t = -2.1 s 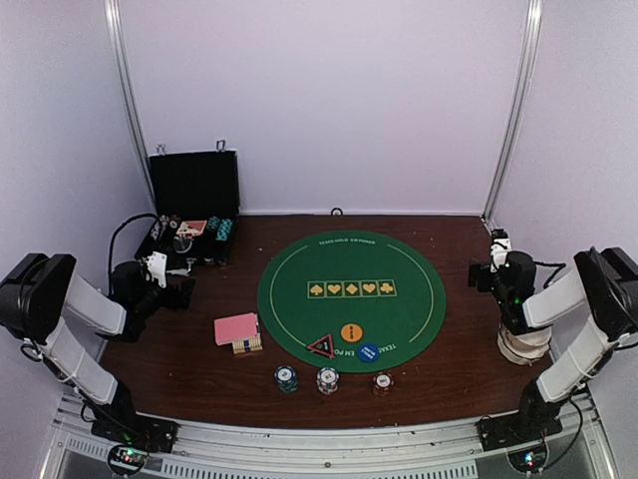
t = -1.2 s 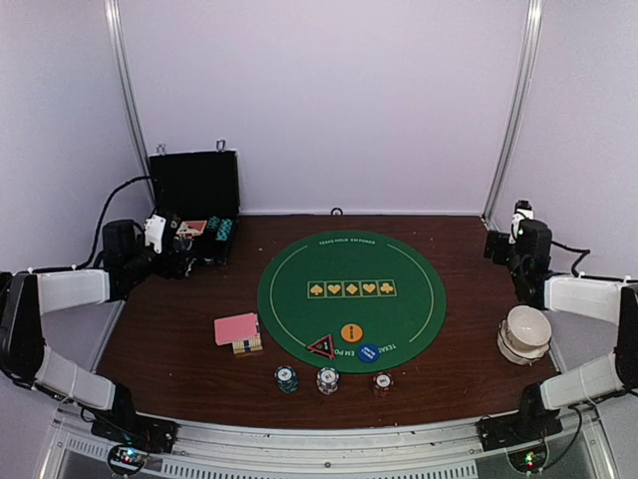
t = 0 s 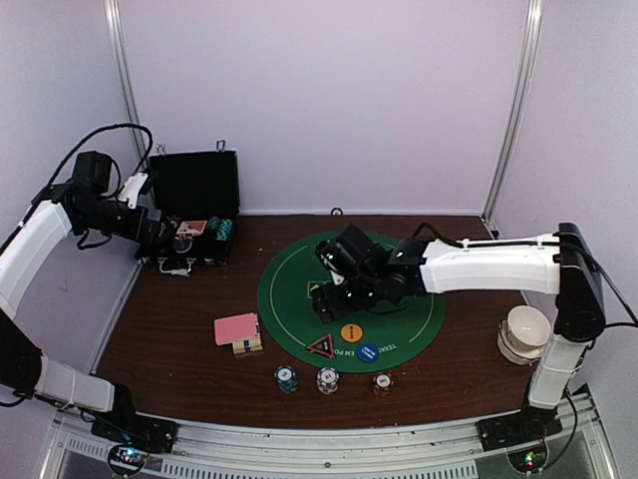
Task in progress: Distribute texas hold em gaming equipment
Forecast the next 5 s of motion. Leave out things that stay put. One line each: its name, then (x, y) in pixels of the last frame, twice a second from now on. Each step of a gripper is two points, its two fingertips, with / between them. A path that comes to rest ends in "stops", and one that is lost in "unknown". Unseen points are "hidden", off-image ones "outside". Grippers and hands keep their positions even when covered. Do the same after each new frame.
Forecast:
red and black triangular marker: (322, 347) (322, 347) (322, 347) hidden hidden hidden hidden (285, 304) stops
robot's right gripper: (317, 304)/(348, 292) (311, 341)/(335, 328) (314, 357)/(337, 344) (315, 360)/(333, 350) (308, 349)/(321, 342) (289, 317)/(300, 313) (289, 319)/(317, 307) (333, 333)/(366, 322) (340, 335)/(368, 328) (340, 336)/(366, 331) (341, 338)/(364, 333)

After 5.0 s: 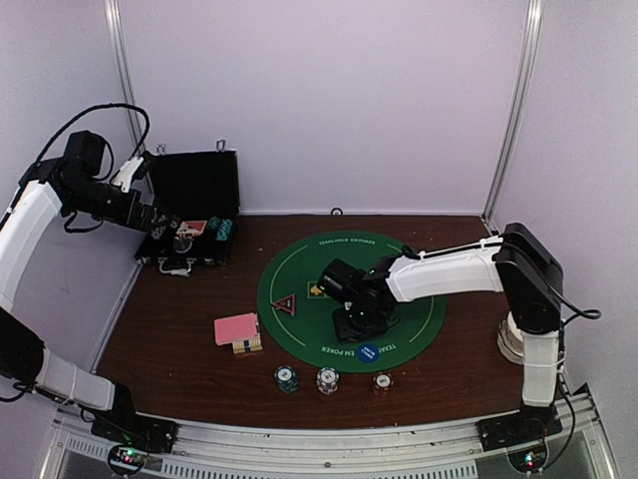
orange round button: hidden (351, 326) (349, 289) hidden (352, 254) stops
blue round button: (368, 352) (368, 352) (368, 352) (368, 352) (368, 352) (368, 352) (368, 352) (372, 352) (382, 349) hidden hidden
robot's right gripper: (341, 338)/(364, 333) (342, 327)/(361, 324) (340, 289)/(357, 287) (347, 261)/(362, 260) (341, 255)/(365, 253) (338, 291)/(368, 283) (343, 342)/(372, 330) (357, 354)/(382, 342) (376, 352)/(398, 342) (380, 345)/(409, 331) (368, 376)/(398, 357)

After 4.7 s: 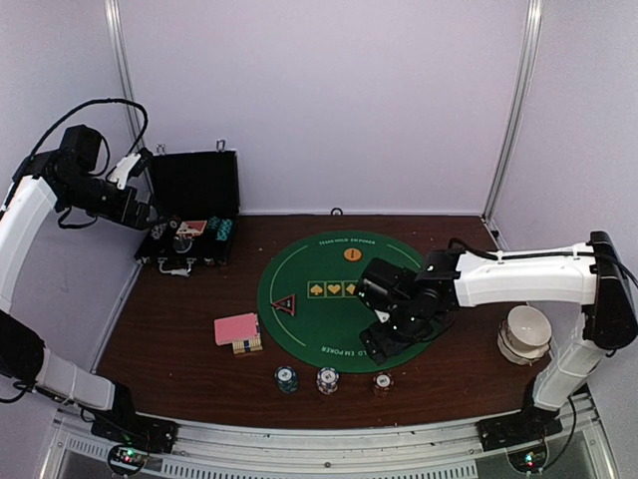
red and black poker chips: (383, 381) (383, 381) hidden hidden hidden hidden hidden hidden hidden (379, 271) (365, 263)
robot's right gripper: (370, 355)/(403, 337) (366, 384)/(395, 364) (367, 390)/(392, 372) (369, 389)/(390, 374) (372, 387)/(387, 377) (368, 388)/(388, 374) (370, 387)/(386, 375) (372, 386)/(386, 375) (363, 360)/(377, 349) (371, 266)/(386, 262) (360, 260)/(373, 257)

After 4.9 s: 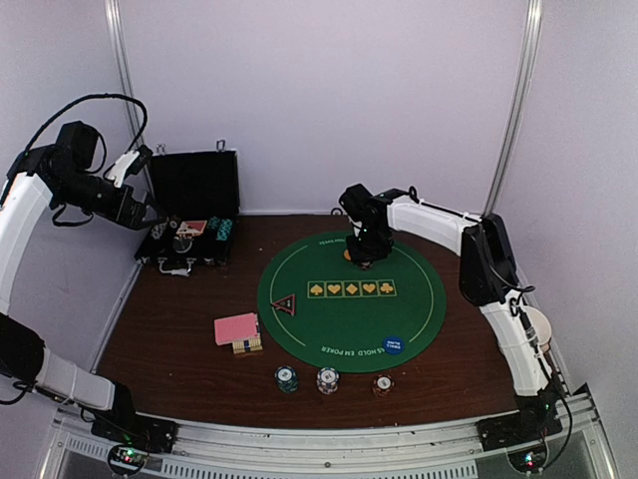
robot's left gripper: (141, 211)/(166, 219) (142, 211)/(166, 220) (141, 212)/(165, 221) (139, 220)/(163, 232) stops
robot's right gripper: (359, 261)/(372, 258) (366, 263)/(379, 260) (362, 256)/(387, 253) (344, 334)/(377, 318) (361, 385)/(393, 369) (366, 388)/(396, 373) (370, 387)/(395, 374) (370, 389)/(394, 377) (371, 391)/(395, 378) (370, 388)/(391, 376) (372, 388)/(388, 379)

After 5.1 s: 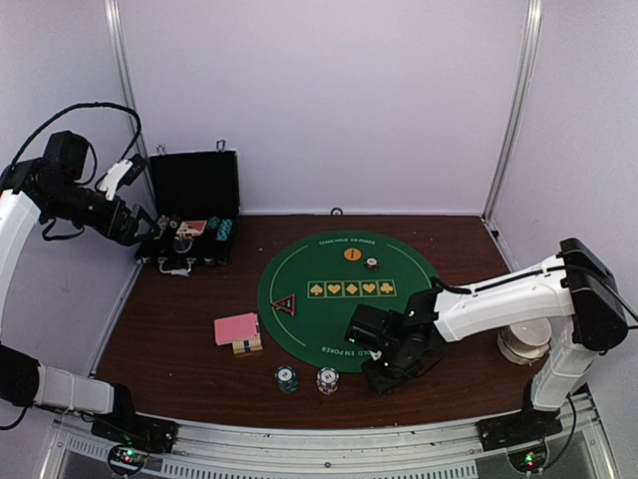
robot's right gripper: (373, 387)/(388, 379) (363, 368)/(378, 360) (313, 335)/(328, 328) (292, 330)/(306, 324) (285, 328)/(311, 317) (325, 312)/(357, 300) (373, 378)/(409, 361) (362, 389)/(394, 374) (367, 391)/(391, 380) (373, 390)/(389, 382) (376, 369)/(392, 362)

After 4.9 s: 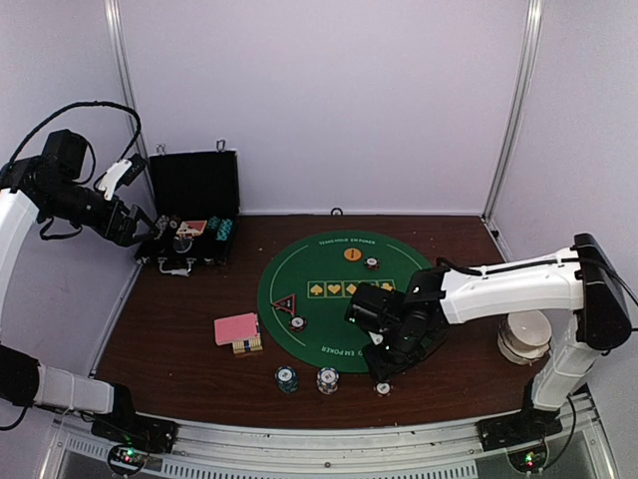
white and blue poker chips: (327, 377) (327, 377) (327, 377) (327, 377) hidden hidden (327, 377) (328, 376) (340, 350) (361, 303) (381, 257)
robot's right gripper: (374, 376)/(389, 368) (405, 325)/(420, 321) (407, 338)/(427, 333) (382, 315)/(413, 307) (314, 374)/(347, 349) (312, 388)/(339, 364) (313, 387)/(335, 368) (316, 381)/(332, 368) (318, 380)/(332, 369) (321, 347)/(335, 336) (371, 254)/(386, 251)

